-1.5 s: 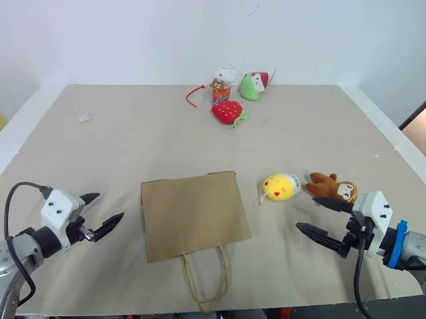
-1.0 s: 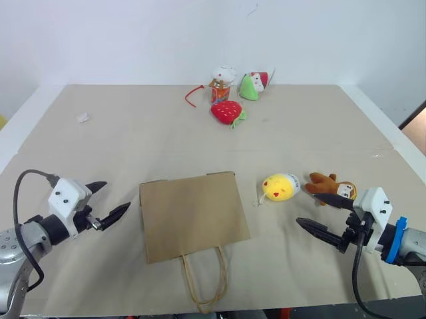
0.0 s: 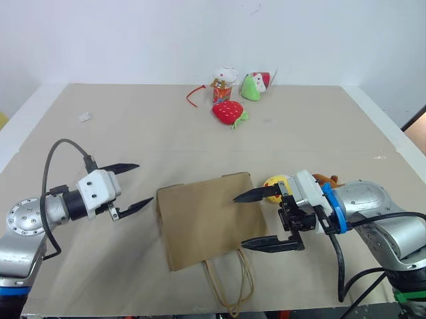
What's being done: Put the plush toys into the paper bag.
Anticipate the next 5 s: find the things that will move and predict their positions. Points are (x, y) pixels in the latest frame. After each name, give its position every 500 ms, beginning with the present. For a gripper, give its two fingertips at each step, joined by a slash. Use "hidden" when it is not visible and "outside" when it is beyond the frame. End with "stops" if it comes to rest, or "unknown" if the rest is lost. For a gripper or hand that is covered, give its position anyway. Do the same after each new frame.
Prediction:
brown paper bag: (212, 221) (212, 221) (212, 221) (215, 217) (214, 203) (196, 177) (193, 176) (192, 176) (192, 176) (192, 176) (191, 171)
left gripper: (140, 165)/(154, 197) (143, 175)/(155, 206) (146, 185)/(157, 215) (162, 190)/(165, 203) (167, 187)/(168, 191) (147, 162)/(151, 172) (128, 151)/(140, 175) (181, 171)/(186, 205) (222, 194)/(215, 230) (232, 204)/(224, 227) (230, 197)/(228, 201)
right gripper: (233, 200)/(240, 244) (234, 202)/(240, 245) (236, 204)/(240, 245) (239, 204)/(242, 244) (241, 203)/(243, 243) (242, 202)/(244, 242) (243, 201)/(244, 240) (248, 181)/(248, 217) (251, 176)/(248, 211) stops

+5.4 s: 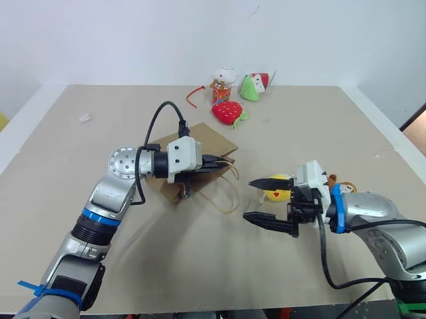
yellow and white plush toy: (281, 187) hidden hidden (281, 187) (281, 187) (281, 187) (281, 187) hidden (281, 187) (280, 188) (275, 150)
left gripper: (228, 160)/(227, 164) (230, 146)/(229, 150) (225, 143)/(225, 147) (224, 124)/(224, 128) (237, 105)/(236, 109) (236, 107)/(235, 112) (235, 110)/(234, 116) (226, 123)/(225, 128) (225, 133)/(224, 138) (222, 125)/(222, 130) (223, 123)/(222, 128)
right gripper: (248, 183)/(242, 215) (230, 177)/(228, 180) (206, 164)/(205, 168) (200, 172)/(198, 176) (201, 175)/(199, 179) (202, 181)/(201, 185) (202, 183)/(200, 187) (216, 175)/(215, 179) (282, 161)/(270, 178) (286, 175)/(275, 190) (277, 144)/(271, 152)

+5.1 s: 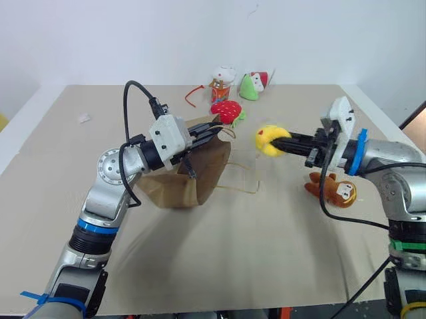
brown paper bag: (186, 165) (189, 167) (192, 166) (195, 165) (196, 165) (196, 165) (197, 164) (197, 164) (198, 165) (198, 164) (200, 167)
yellow and white plush toy: (274, 140) (223, 159) (198, 167) (192, 170) (192, 170) (192, 170) (192, 170) (192, 169) (193, 171) (193, 169) (198, 175)
brown monkey plush toy: (331, 190) (331, 190) (331, 190) (333, 190) (338, 188) (323, 185) (274, 171) (224, 158) (214, 160) (210, 158) (213, 162)
left gripper: (223, 124)/(222, 128) (226, 114)/(226, 119) (230, 116)/(229, 121) (230, 126)/(229, 131) (232, 129)/(231, 134) (232, 128)/(231, 133) (231, 125)/(230, 130) (230, 122)/(229, 128) (232, 123)/(232, 128) (232, 126)/(230, 130) (240, 134)/(238, 139)
right gripper: (275, 135)/(270, 142) (225, 152)/(220, 162) (233, 150)/(225, 168) (303, 149)/(289, 171) (336, 182)/(321, 200) (322, 181)/(319, 187) (274, 167)/(270, 173) (226, 153)/(222, 159) (212, 147)/(208, 163) (238, 140)/(229, 170) (258, 182)/(246, 201)

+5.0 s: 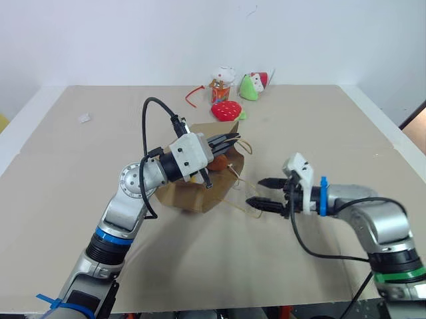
brown paper bag: (200, 167) (203, 166) (216, 162) (228, 160) (222, 163) stops
yellow and white plush toy: (198, 175) (201, 174) (216, 171) (230, 169) (223, 170) (219, 170) (219, 170) (218, 168) hidden hidden hidden
brown monkey plush toy: (213, 162) (216, 160) (229, 153) (241, 150) (232, 153) (226, 155) (226, 155) (225, 154) (224, 155) (224, 155) hidden
left gripper: (240, 134)/(238, 139) (239, 133)/(238, 138) (236, 125)/(236, 130) (227, 112)/(231, 122) (211, 106)/(226, 129) (196, 108)/(216, 139) (186, 140)/(203, 171) (185, 155)/(203, 184) (190, 154)/(208, 182) (194, 155)/(210, 180) (201, 159)/(207, 167)
right gripper: (258, 182)/(246, 201) (255, 180)/(249, 187) (269, 155)/(266, 160) (287, 129)/(282, 137) (297, 108)/(286, 122) (298, 109)/(288, 124) (247, 174)/(246, 178) (210, 175)/(209, 179) (207, 177)/(207, 181) stops

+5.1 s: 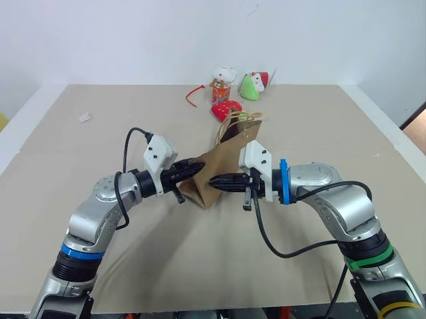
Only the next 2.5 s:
brown paper bag: (219, 161) (216, 167) (227, 190) (231, 207) (222, 215) (217, 219)
left gripper: (202, 159)/(206, 163) (193, 164)/(195, 168) (192, 178)/(195, 183) (189, 174)/(193, 187) (181, 155)/(185, 183) (176, 144)/(180, 180)
right gripper: (209, 180)/(208, 184) (238, 147)/(241, 173) (272, 119)/(275, 158) (284, 119)/(285, 155) (288, 124)/(287, 157) (290, 127)/(288, 158)

